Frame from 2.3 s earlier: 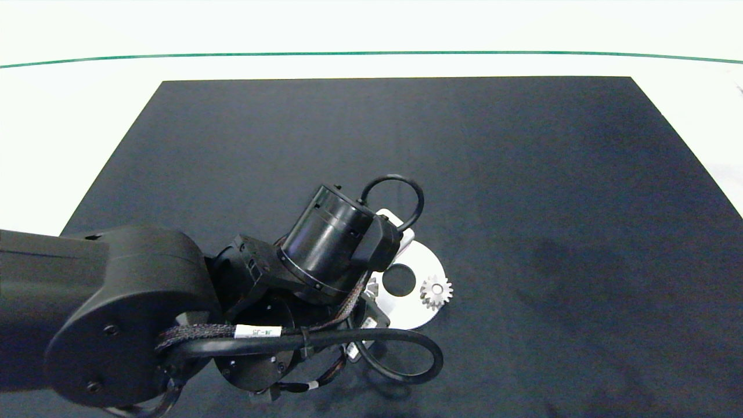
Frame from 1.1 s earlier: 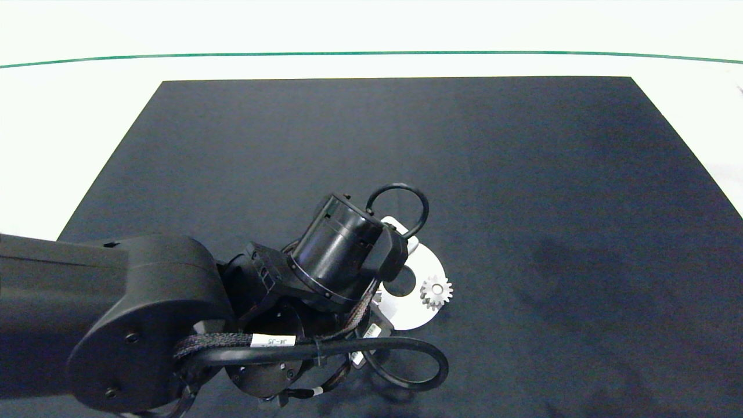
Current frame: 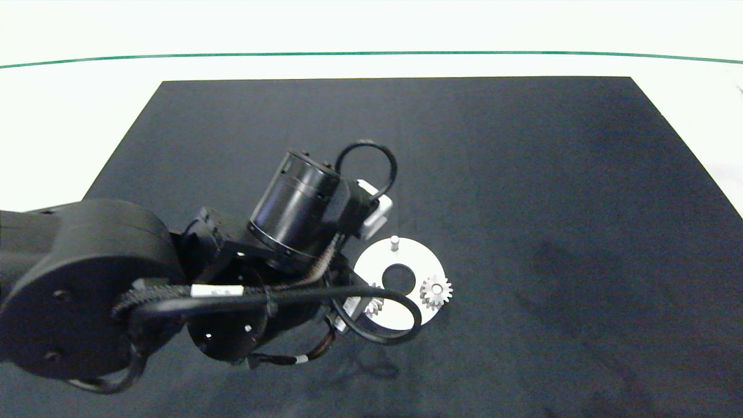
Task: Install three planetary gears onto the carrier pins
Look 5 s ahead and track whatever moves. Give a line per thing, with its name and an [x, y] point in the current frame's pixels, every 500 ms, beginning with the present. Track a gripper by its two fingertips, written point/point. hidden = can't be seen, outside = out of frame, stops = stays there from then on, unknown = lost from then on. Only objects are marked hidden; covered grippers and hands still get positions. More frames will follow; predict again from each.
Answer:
robot's left gripper: [346, 267]/[346, 267] [280, 203]/[345, 234] [287, 211]/[352, 237] [296, 210]/[358, 232] [281, 219]/[339, 240] [280, 224]/[338, 244] [288, 232]/[336, 248] [296, 235]/[335, 248] [300, 238]/[330, 248] [303, 240]/[325, 247] [312, 236]/[324, 240]

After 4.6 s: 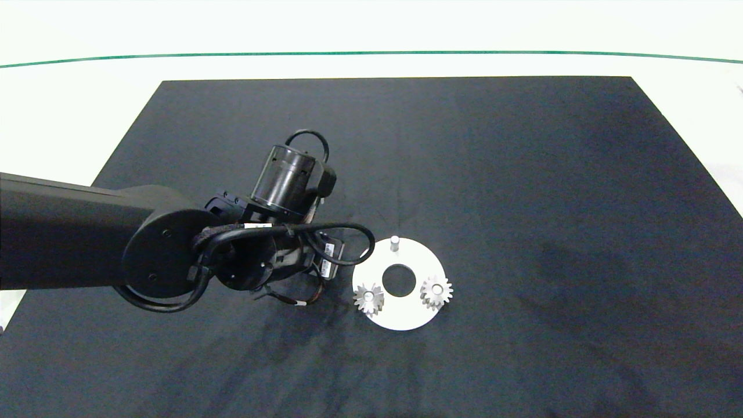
small silver gear: hidden hidden hidden [405, 216] [410, 216] [404, 219] [393, 224] [390, 226] [394, 226] [394, 230] [394, 233]
robot's left gripper: [305, 239]/[324, 245] [313, 237]/[324, 241] [327, 226]/[330, 227] [392, 217]/[392, 217] [410, 211]/[410, 211] [401, 216]/[401, 216] [389, 224]/[389, 224] [387, 226]/[387, 226] [391, 225]/[391, 225] stops

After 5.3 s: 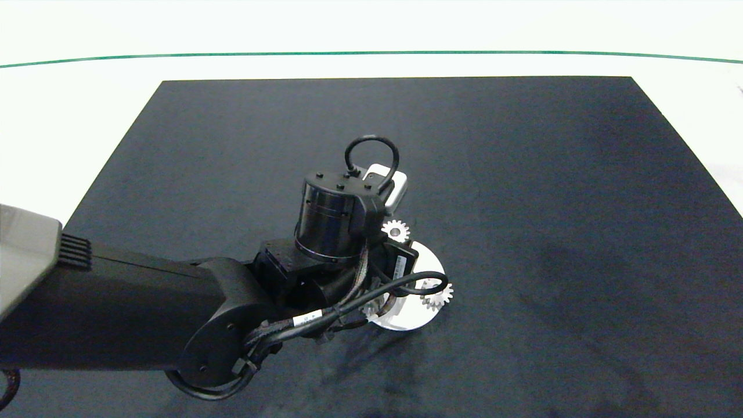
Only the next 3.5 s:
robot's left gripper: [393, 232]/[393, 232] [396, 232]/[396, 232] [397, 234]/[397, 234] [368, 221]/[426, 249] [367, 217]/[426, 245] [222, 159]/[296, 176] [19, 168]/[127, 176] outside/[7, 296]

